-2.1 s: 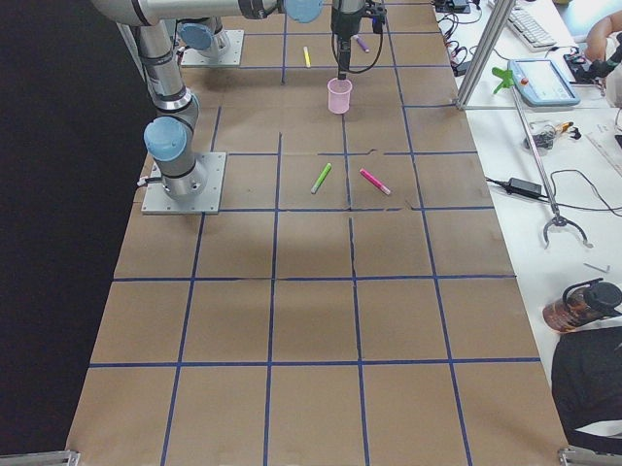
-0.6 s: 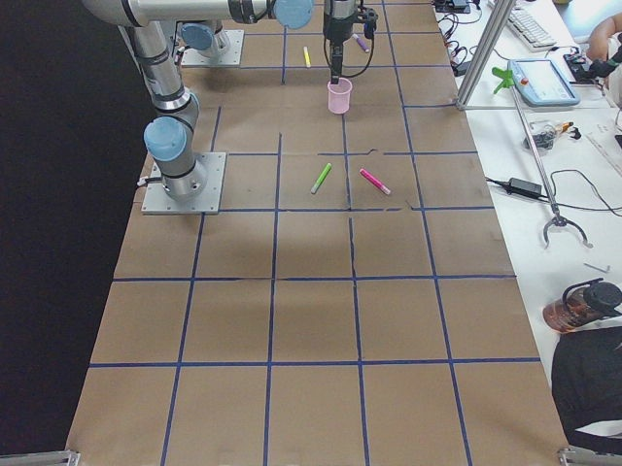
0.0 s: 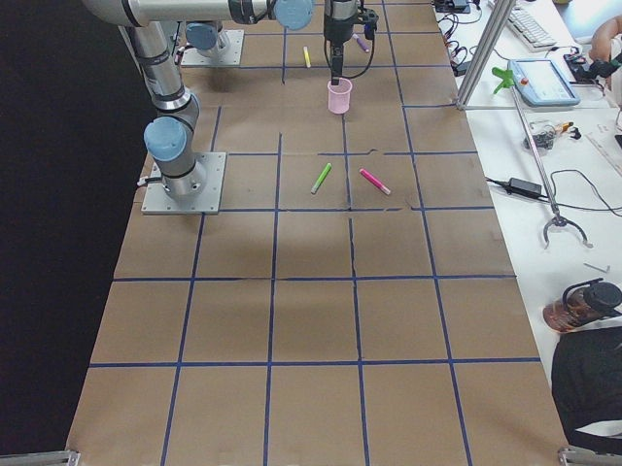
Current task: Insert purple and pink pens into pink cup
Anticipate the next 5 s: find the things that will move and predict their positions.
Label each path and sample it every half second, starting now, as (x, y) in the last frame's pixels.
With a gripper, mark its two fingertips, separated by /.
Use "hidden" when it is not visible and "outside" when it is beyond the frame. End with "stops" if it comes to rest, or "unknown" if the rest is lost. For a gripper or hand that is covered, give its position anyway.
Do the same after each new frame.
robot's left gripper: outside outside/(348, 5) (363, 5)/(350, 13) (371, 28)/(354, 31) (378, 42)/(360, 45) (379, 44)/(360, 46) (377, 47)/(358, 48) (375, 46)/(357, 49) (374, 47)/(357, 50) (368, 49)/(363, 50) (369, 47)/(365, 48)
robot's right gripper: (334, 65)/(335, 84) (337, 73)/(339, 93) (349, 93)/(360, 113) (358, 113)/(382, 127) (347, 134)/(377, 138) (338, 151)/(365, 148) (342, 162)/(369, 155) (350, 174)/(376, 167) (362, 178)/(386, 170) (365, 180)/(387, 170) (364, 185)/(386, 176)

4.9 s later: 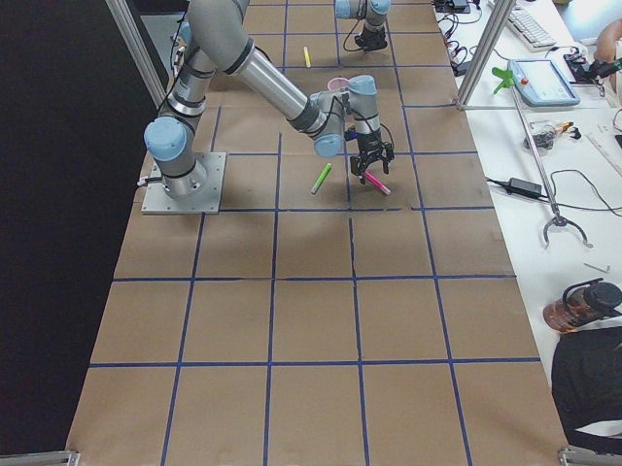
pink pen: (375, 182) (375, 182) (375, 182) (375, 182) (376, 182) (377, 181) (383, 174) (374, 152) (363, 132) (349, 107) (335, 83)
purple pen: (363, 43) (365, 34) (367, 24) (364, 37) (360, 50) (355, 62) (346, 66) hidden hidden hidden (340, 95)
robot's left gripper: (368, 49)/(364, 49) (372, 41)/(368, 42) (373, 30)/(369, 31) (373, 25)/(369, 26) (371, 37)/(369, 38) (365, 53)/(362, 55) (357, 65)/(354, 66) (349, 79)/(347, 81) (348, 84)/(345, 86) (356, 73)/(345, 81) (365, 47)/(352, 55)
robot's right gripper: (364, 184)/(386, 175) (365, 185)/(386, 175) (363, 184)/(382, 175) (366, 185)/(379, 178) (371, 183)/(375, 181) (373, 182)/(376, 180) (378, 174)/(382, 172) (375, 154)/(379, 152) (359, 131)/(364, 130) (345, 107)/(351, 108) (333, 87)/(338, 89)

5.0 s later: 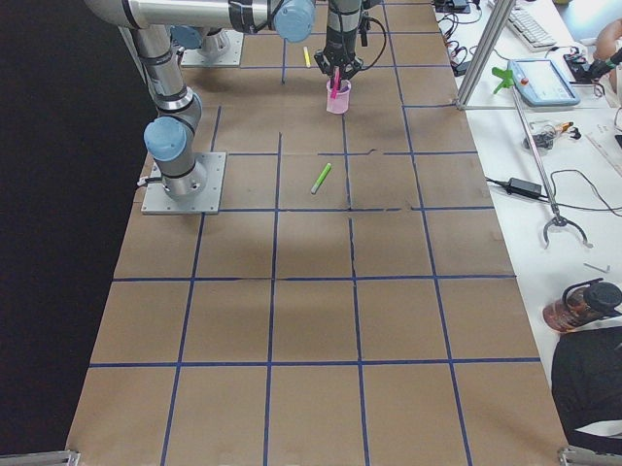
pink pen: (335, 83) (335, 80) (335, 75) (335, 65) (340, 61) (345, 60) (349, 66) (349, 74) (344, 82) (339, 89) (339, 89)
robot's left gripper: (365, 47)/(352, 55) (357, 10)/(347, 19) outside outside stops
robot's right gripper: (333, 87)/(338, 89) (332, 83)/(337, 84) (332, 80)/(337, 82) (334, 60)/(339, 61) (337, 48)/(341, 50) (347, 55)/(351, 57) (355, 59)/(359, 61) (342, 69)/(346, 71) (339, 70)/(343, 72) (334, 65)/(350, 75) (342, 53)/(360, 68)

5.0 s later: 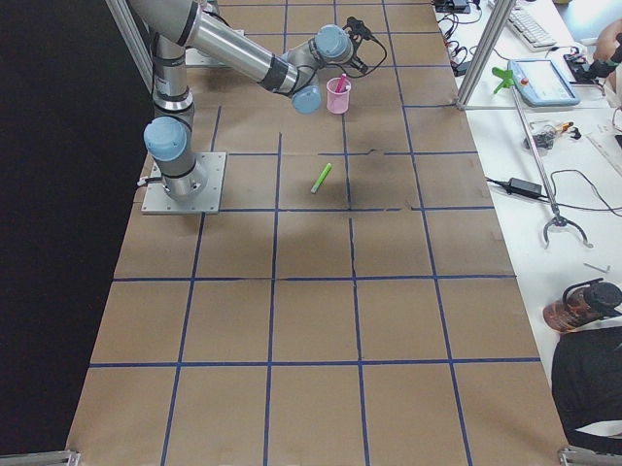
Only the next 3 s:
robot's right gripper: (342, 53)/(360, 68) (343, 56)/(360, 74) (344, 66)/(352, 88) (341, 67)/(338, 88) (335, 58)/(330, 76) (340, 52)/(336, 70) (346, 48)/(343, 67)

